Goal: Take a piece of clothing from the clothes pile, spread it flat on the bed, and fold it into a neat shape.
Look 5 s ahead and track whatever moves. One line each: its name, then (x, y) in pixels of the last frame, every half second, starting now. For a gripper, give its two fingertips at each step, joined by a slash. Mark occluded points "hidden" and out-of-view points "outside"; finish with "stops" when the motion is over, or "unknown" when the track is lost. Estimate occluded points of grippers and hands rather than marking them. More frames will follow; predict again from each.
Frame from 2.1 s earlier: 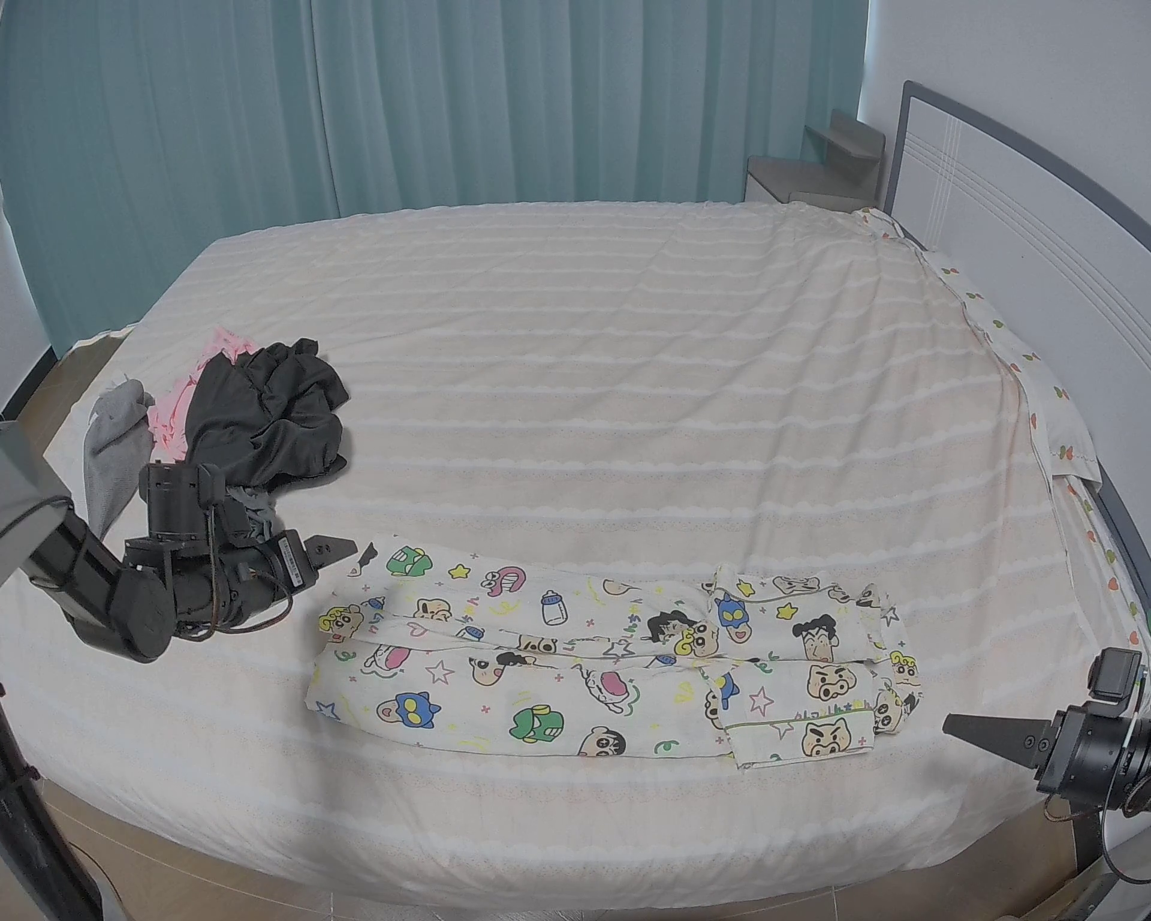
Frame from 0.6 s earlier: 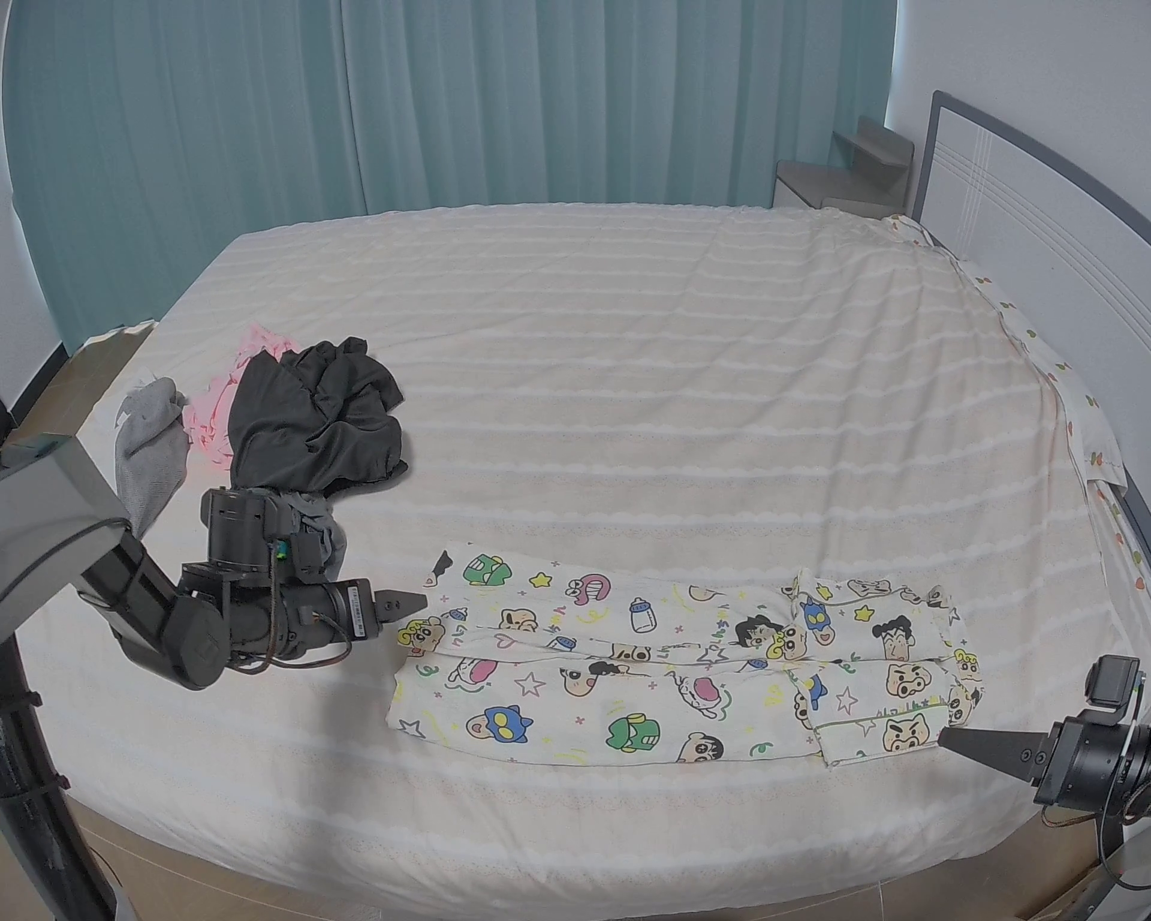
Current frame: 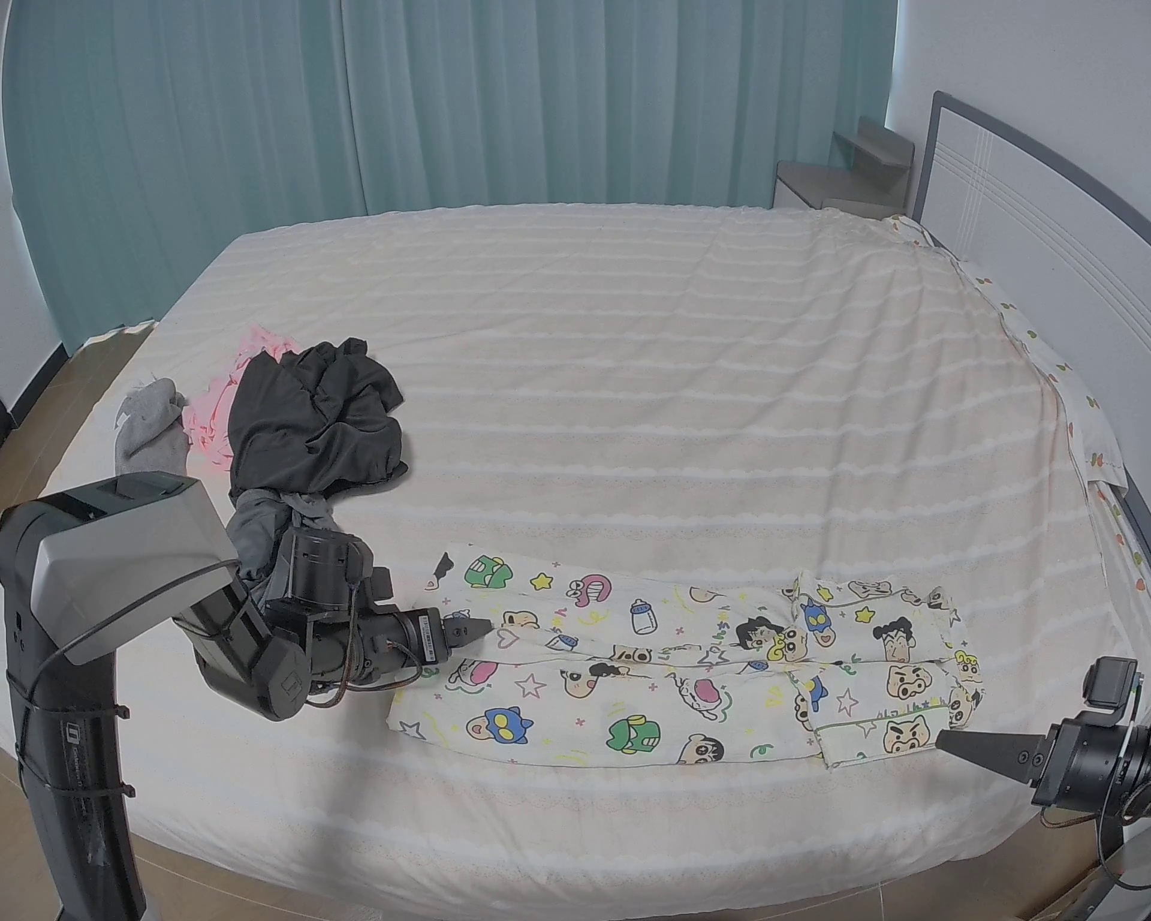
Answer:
white cartoon-print shirt: (682, 666) (682, 666) (678, 666) (650, 667) (590, 666) (517, 661) (515, 656) (558, 652) (590, 651) (604, 654) (617, 664)
robot's left gripper: (416, 631)/(484, 622) (439, 640)/(495, 630) (455, 637)/(459, 636) (409, 630)/(414, 629) (338, 616)/(341, 614) (234, 586)/(237, 583) (237, 565)/(240, 562) (412, 552)/(418, 550) (616, 553)/(624, 552) (690, 558)/(698, 558) (657, 551)/(754, 547)

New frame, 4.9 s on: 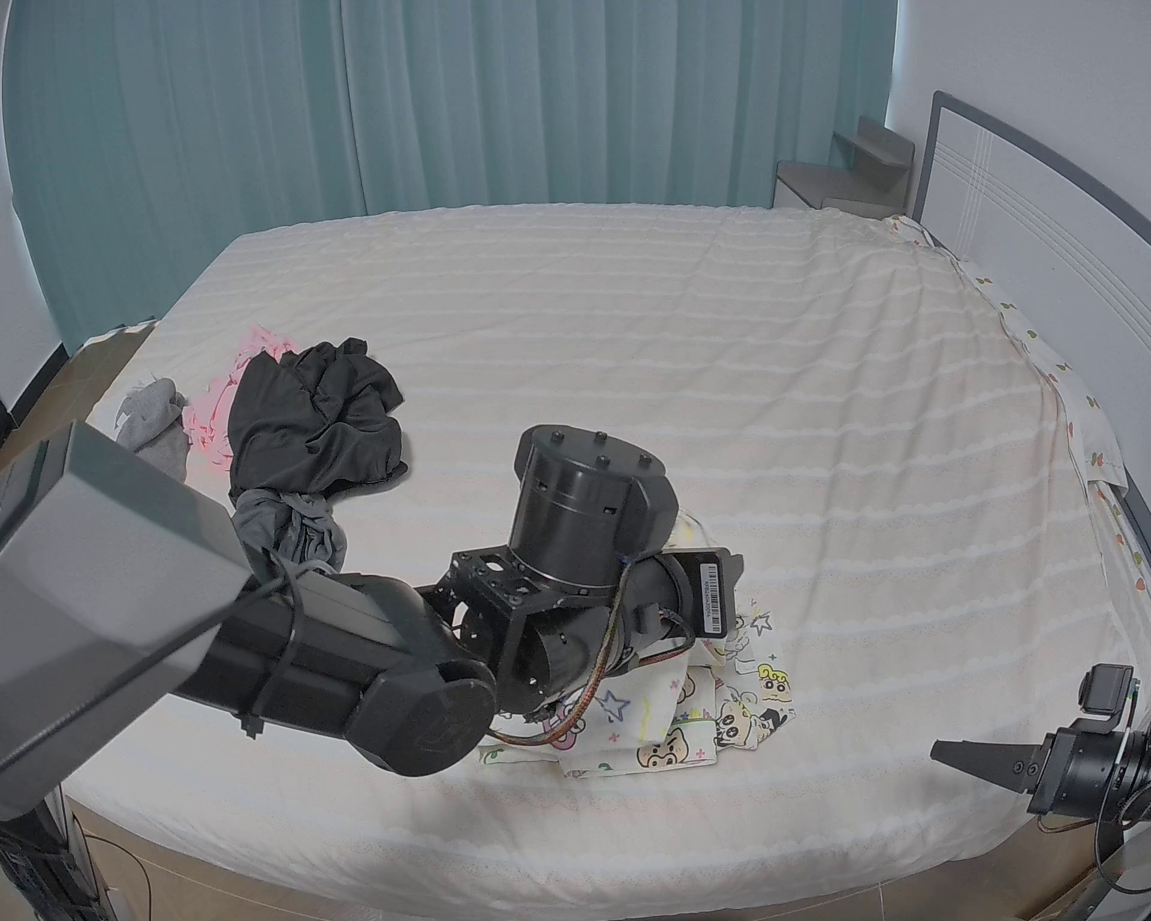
white cartoon-print shirt: (615, 657) (621, 681) (622, 685) (622, 685) (622, 685) (622, 685) (623, 683) stops
robot's left gripper: (675, 553)/(730, 551) (610, 529)/(726, 518) (421, 651)/(502, 621) (341, 782)/(367, 752) (338, 814)/(353, 785) stops
robot's right gripper: (939, 738)/(963, 738) (938, 741)/(962, 740) (916, 708)/(945, 717) (810, 550)/(864, 589) (747, 560)/(811, 594) (707, 574)/(773, 603) (752, 561)/(755, 562) (756, 521)/(759, 522) (747, 506)/(802, 535) (764, 631)/(833, 654) (708, 705)/(785, 718)

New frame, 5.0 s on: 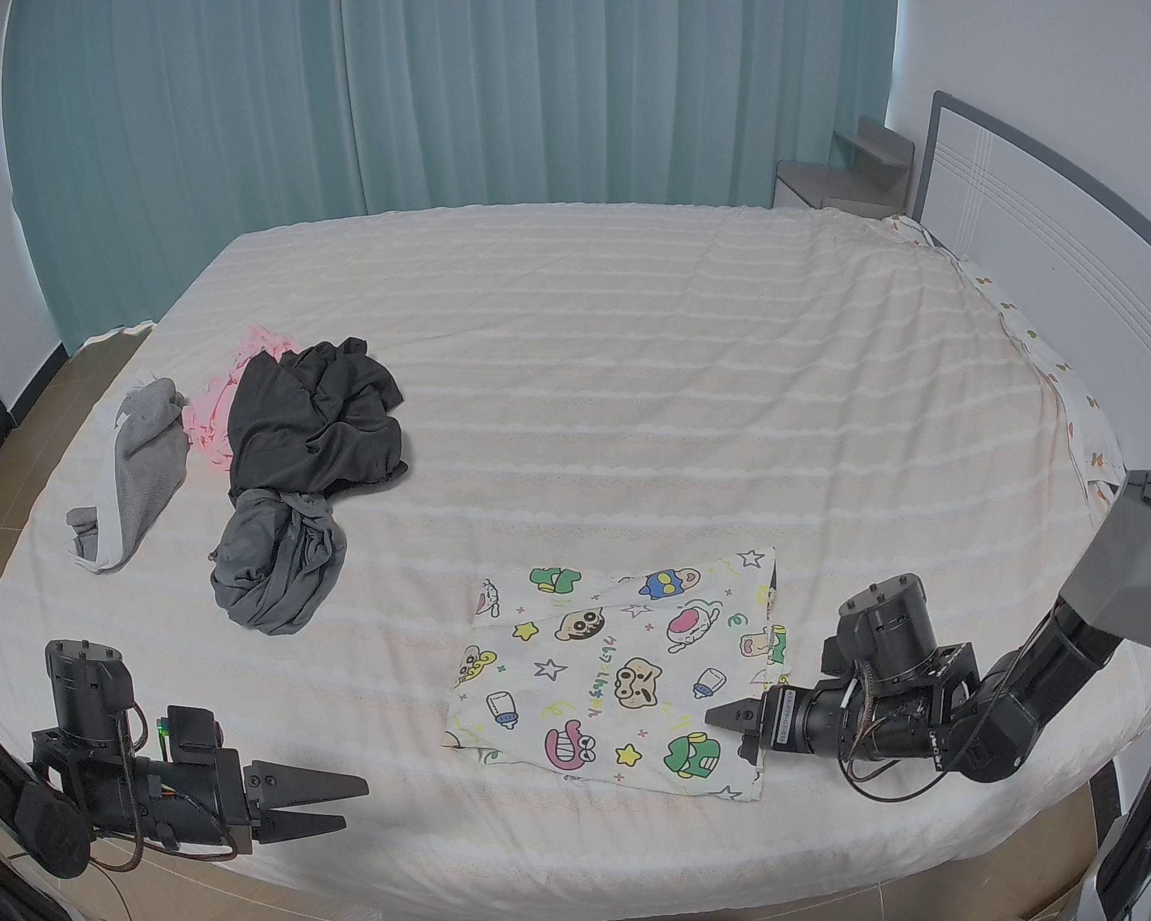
robot's left gripper: (340, 819)/(357, 787) (341, 820)/(359, 789) (342, 821)/(360, 790) (342, 822)/(360, 790) (342, 822)/(360, 790) (337, 775)/(364, 745) (414, 666)/(477, 640) (497, 660)/(558, 638) (514, 667)/(574, 641) (540, 662)/(546, 659) (544, 669)/(552, 666)
robot's right gripper: (708, 705)/(785, 718) (690, 733)/(771, 740) (710, 739)/(751, 742) (750, 735)/(754, 735) (778, 725)/(782, 725) (748, 706)/(824, 719) (756, 637)/(822, 663) (745, 627)/(806, 651) (723, 637)/(780, 658) (722, 651)/(725, 652) (728, 635)/(731, 637)

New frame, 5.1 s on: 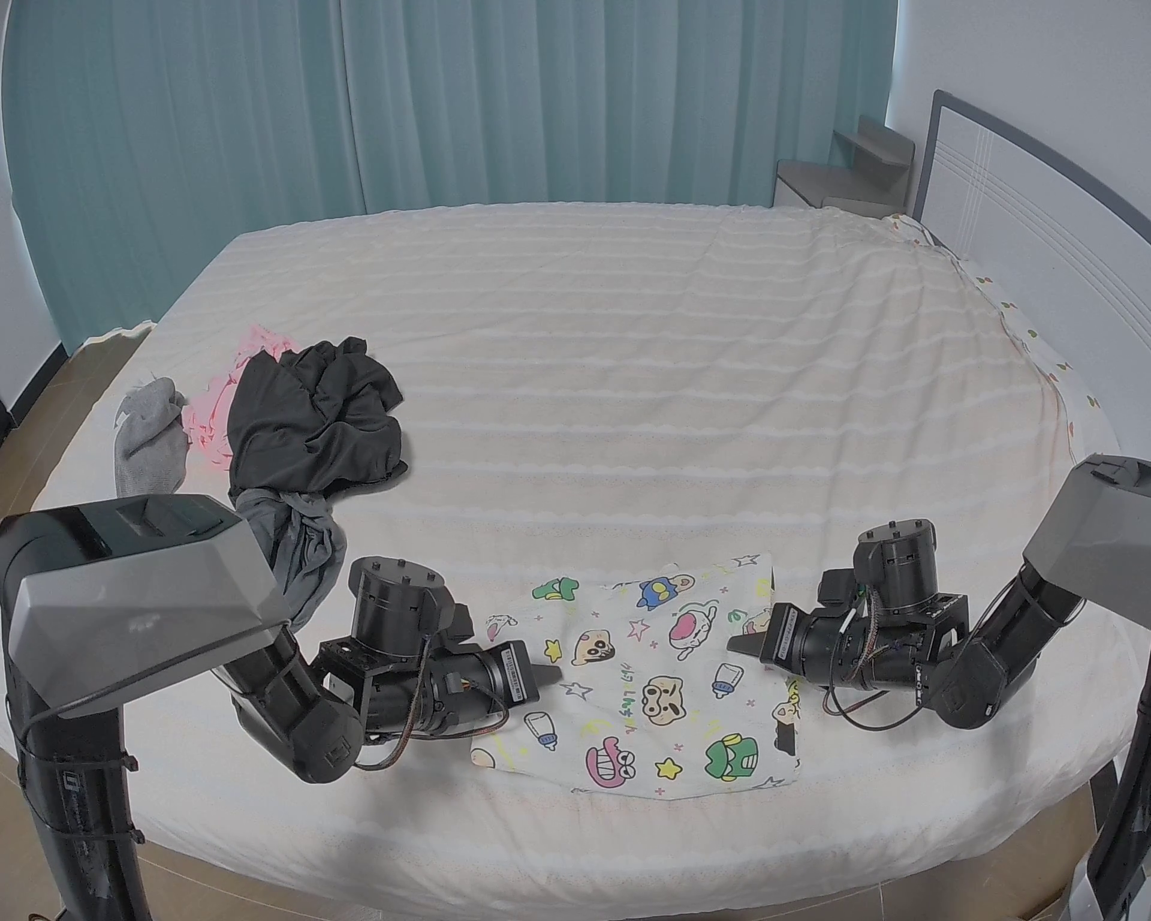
white cartoon-print shirt: (637, 680) (635, 682) (647, 684) (659, 682) (656, 687) (651, 697) (642, 702) (636, 703) stops
robot's left gripper: (547, 670)/(555, 667) (556, 656)/(563, 653) (580, 657)/(588, 654) (600, 654)/(608, 652) (586, 660)/(594, 658) (578, 673)/(586, 671) (527, 688)/(603, 664) (465, 707)/(541, 689) (441, 722)/(518, 712) (409, 650)/(482, 621) (272, 614)/(348, 584)
robot's right gripper: (729, 635)/(731, 636) (734, 633)/(736, 635) (744, 625)/(747, 627) (754, 620)/(757, 622) (753, 627)/(756, 628) (751, 643)/(754, 644) (732, 639)/(785, 667) (778, 634)/(830, 668) (820, 625)/(868, 663) (895, 572)/(934, 612) (1049, 617)/(1071, 635)

